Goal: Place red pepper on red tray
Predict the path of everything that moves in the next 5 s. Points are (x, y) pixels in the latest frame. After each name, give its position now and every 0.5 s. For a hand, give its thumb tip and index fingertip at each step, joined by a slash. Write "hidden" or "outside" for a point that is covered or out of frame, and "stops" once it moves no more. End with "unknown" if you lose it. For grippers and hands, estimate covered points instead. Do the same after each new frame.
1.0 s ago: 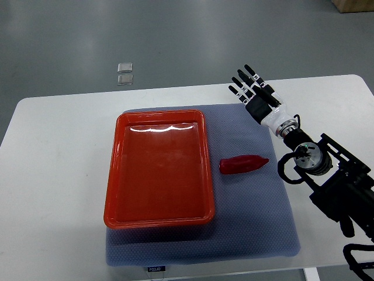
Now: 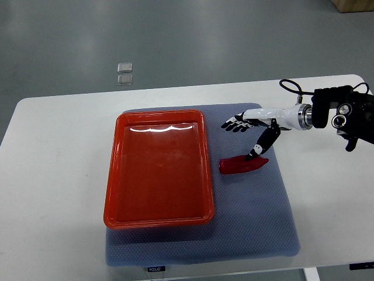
red pepper: (243, 164) (243, 164) (243, 164) (243, 165) (245, 164) (243, 149) (226, 121) (161, 146) (162, 157) (163, 166) (163, 166)
black and white robot hand: (247, 157)/(226, 129) (247, 166)/(227, 137) (247, 174)/(228, 144) (247, 175)/(230, 153) (248, 168)/(235, 155) (245, 153)/(233, 141) (230, 125)/(217, 113) (166, 150)/(152, 139) (160, 155)/(145, 132) (155, 126)/(145, 95) (260, 67)/(255, 46)

